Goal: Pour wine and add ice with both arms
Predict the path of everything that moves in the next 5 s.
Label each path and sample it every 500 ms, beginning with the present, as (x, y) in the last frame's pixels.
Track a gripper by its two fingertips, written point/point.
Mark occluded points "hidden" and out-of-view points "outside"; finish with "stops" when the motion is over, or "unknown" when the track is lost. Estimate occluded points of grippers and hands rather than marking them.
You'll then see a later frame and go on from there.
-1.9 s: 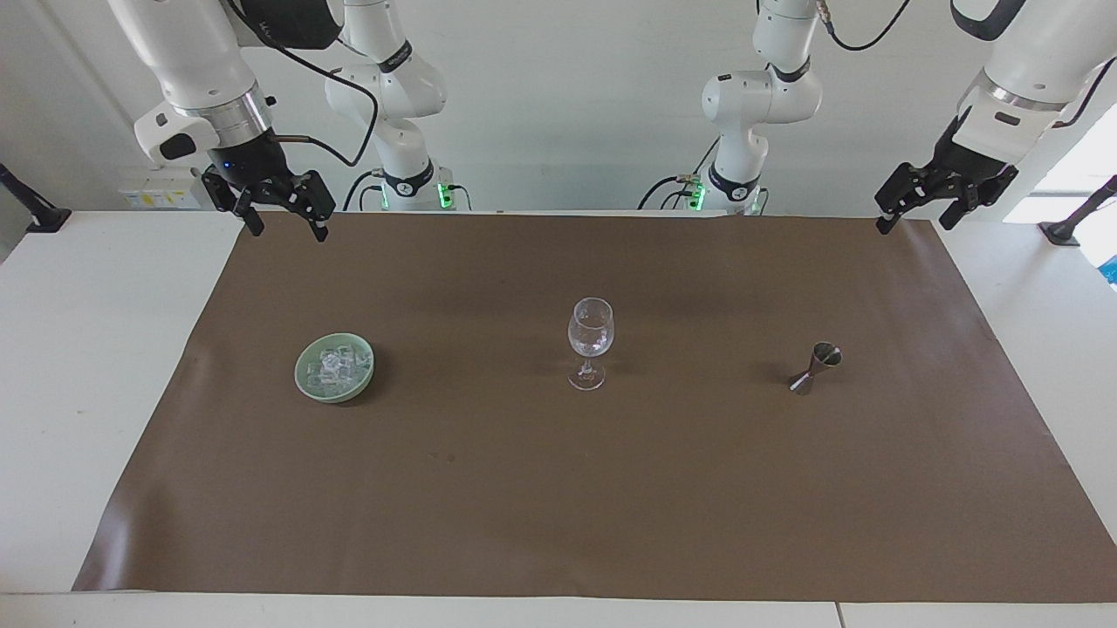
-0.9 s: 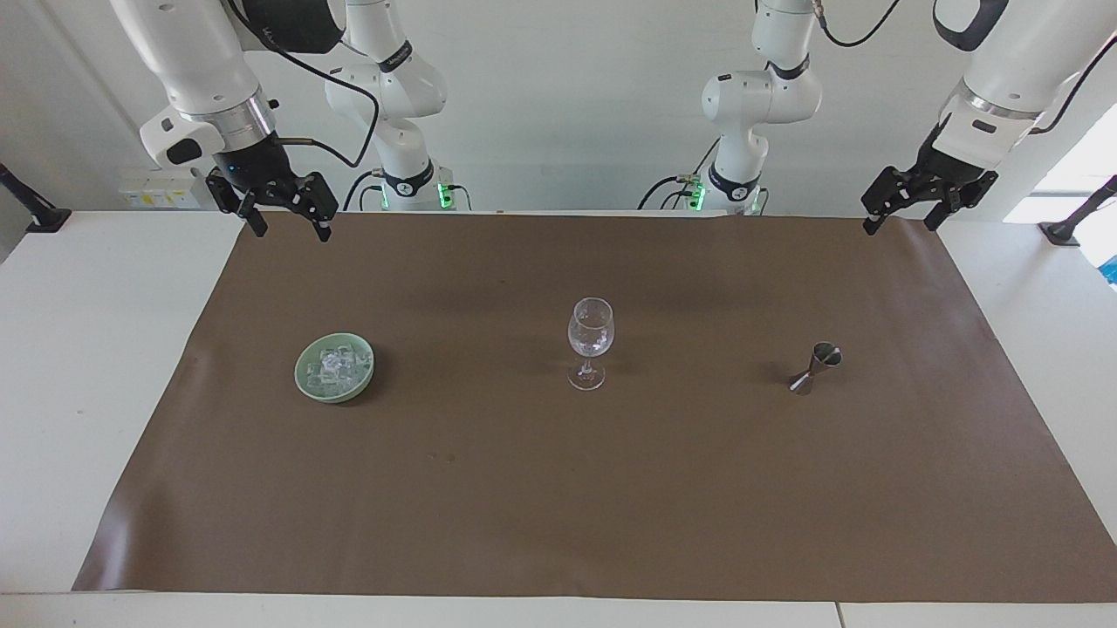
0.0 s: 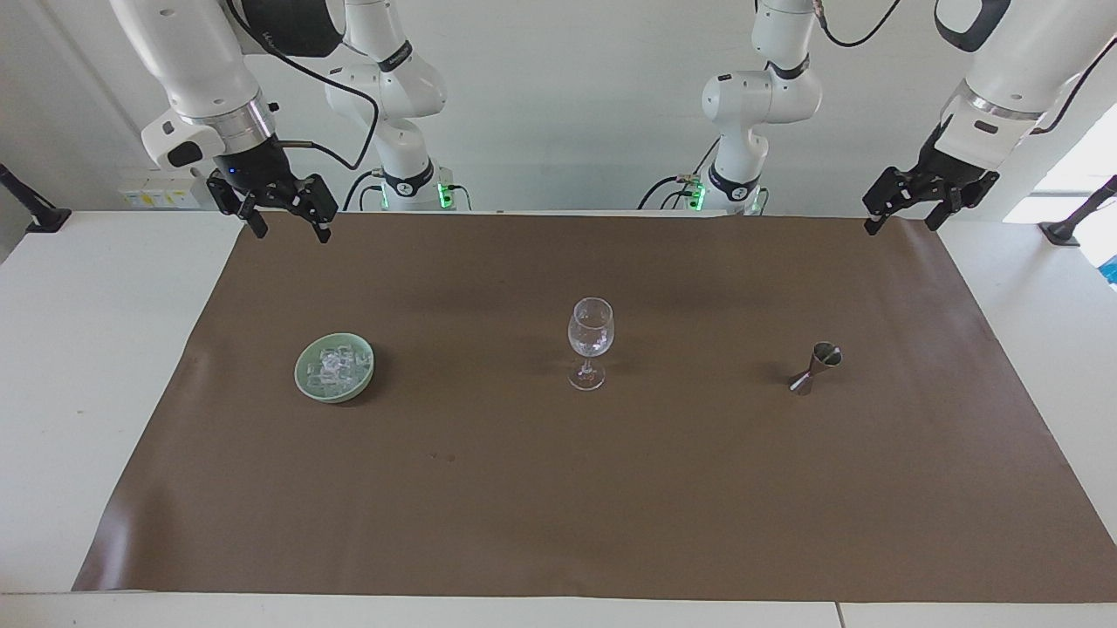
clear ice cube: (332, 363) (332, 363) (332, 363) (332, 363) (332, 363) (331, 364) (329, 366) (328, 366) (324, 361) (326, 349) (384, 321)
robot's right gripper: (265, 234)/(324, 238) (266, 250)/(324, 255) (297, 322)/(352, 325) (312, 349)/(363, 349) (308, 360)/(352, 360) (312, 368)/(342, 368) (318, 369)/(337, 369) (323, 368)/(335, 368) (315, 358)/(327, 358) (350, 331)/(363, 332) (436, 306)/(449, 307)

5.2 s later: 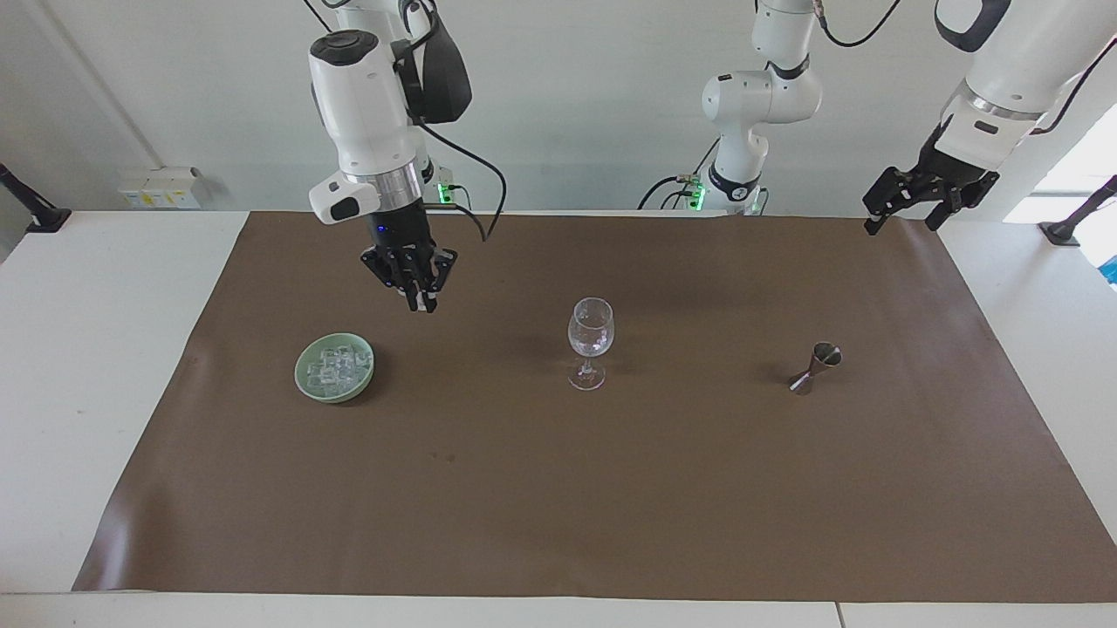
clear ice cube: (421, 307) (564, 298) (586, 312) (586, 314) (586, 316) (588, 316) (590, 340) stops
robot's right gripper: (480, 303)/(492, 304) (561, 302)/(573, 302) (582, 314)/(594, 314) (583, 316)/(594, 316) (583, 318)/(594, 318) (578, 315)/(603, 315) (565, 308)/(614, 306) (490, 306)/(543, 307) (373, 280)/(431, 285) (305, 245)/(363, 253) (279, 226)/(339, 233)

